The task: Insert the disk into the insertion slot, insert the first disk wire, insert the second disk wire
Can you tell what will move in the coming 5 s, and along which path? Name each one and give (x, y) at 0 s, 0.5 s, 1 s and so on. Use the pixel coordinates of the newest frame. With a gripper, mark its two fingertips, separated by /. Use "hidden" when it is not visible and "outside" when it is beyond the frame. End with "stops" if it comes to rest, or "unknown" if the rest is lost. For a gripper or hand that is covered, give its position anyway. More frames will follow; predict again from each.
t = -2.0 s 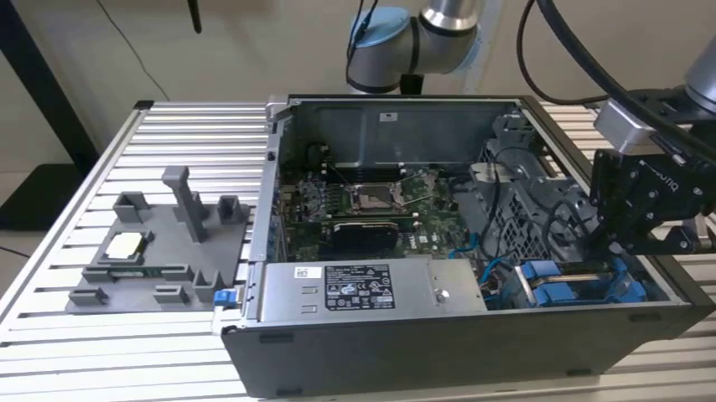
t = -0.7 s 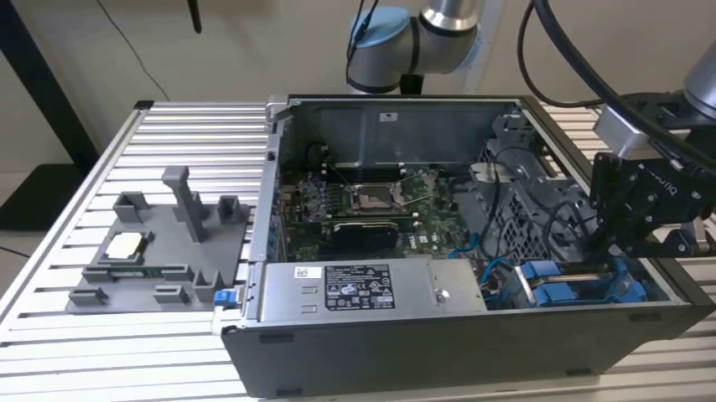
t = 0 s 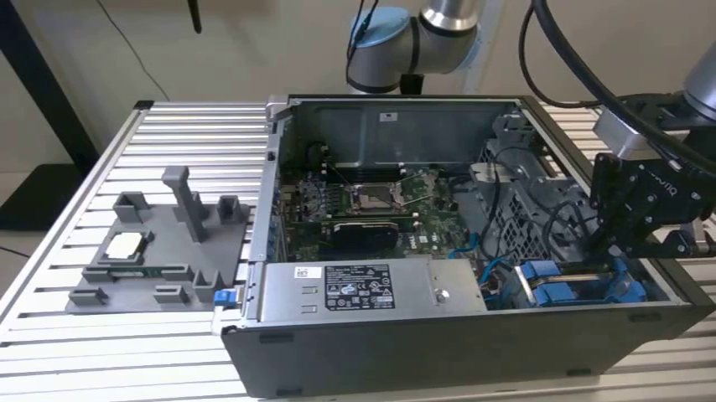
gripper: (593, 252)/(598, 259) (592, 252)/(597, 259) (592, 253)/(596, 260) (590, 255)/(595, 262) (589, 256)/(594, 264) (588, 252)/(596, 265) (591, 247)/(600, 260) (595, 243)/(603, 256) (598, 237)/(607, 251) (601, 231)/(609, 244) (603, 225)/(611, 238)

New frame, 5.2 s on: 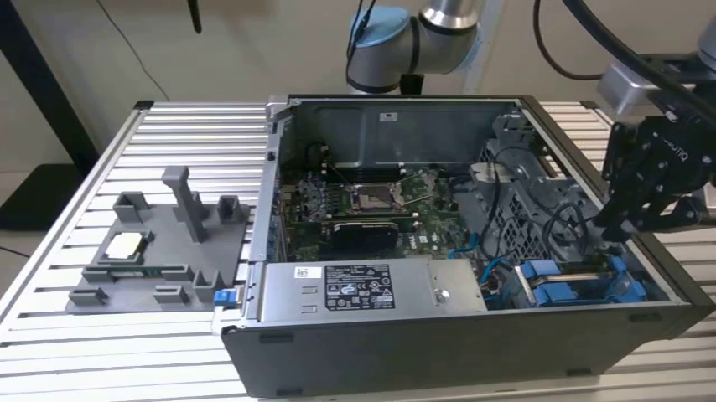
gripper: (603, 224)/(611, 237) (607, 224)/(615, 236) (612, 223)/(620, 236) (618, 223)/(626, 236) (619, 224)/(627, 237) (620, 225)/(627, 236) (621, 228)/(624, 234) (623, 228)/(625, 230) (624, 228)/(625, 228) (627, 229)/(628, 230) (629, 230)/(633, 236)

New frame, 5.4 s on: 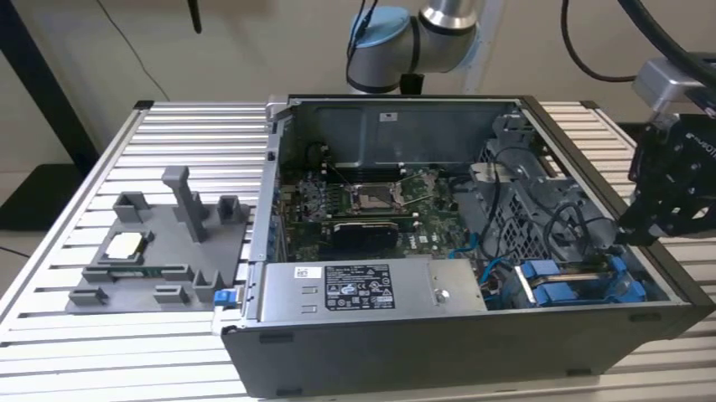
thin black disk data cable: (572, 226) (572, 226) (572, 226) (572, 226) (572, 226) (568, 221) (565, 216) (563, 213) (563, 213) (560, 209) (555, 204)
gripper: (628, 227)/(637, 241) (624, 223)/(637, 244) (618, 217)/(629, 238) (618, 220)/(628, 242) (615, 217)/(625, 239) (612, 210)/(619, 231) (614, 216)/(617, 225) (615, 218)/(616, 223) (615, 217)/(617, 222) (615, 208)/(617, 214) (602, 206)/(604, 211)

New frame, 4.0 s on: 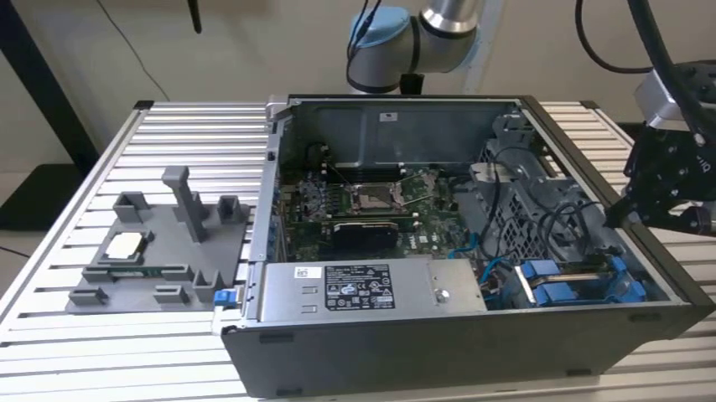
thin black disk data cable: (563, 213) (560, 209) (555, 204) (549, 201) (546, 201) (546, 202) (546, 204) (546, 206) stops
gripper: (615, 217)/(617, 222) (615, 208)/(617, 214) (602, 206)/(604, 211) (588, 206)/(589, 211) (583, 208)/(585, 214) (583, 209)/(584, 214) (585, 217)/(587, 222) (586, 222)/(588, 227) (585, 224)/(587, 229) stops

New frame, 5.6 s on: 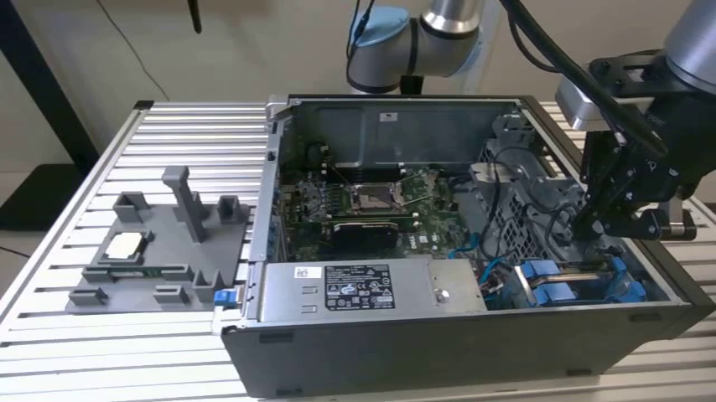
gripper: (582, 228)/(585, 234) (582, 228)/(585, 234) (582, 228)/(585, 234) (584, 230)/(587, 235) (587, 232)/(590, 237) (587, 232)/(590, 238) (587, 233)/(590, 238) (587, 234)/(589, 240) (587, 236)/(589, 242) (585, 240)/(588, 245) (583, 244)/(586, 249)

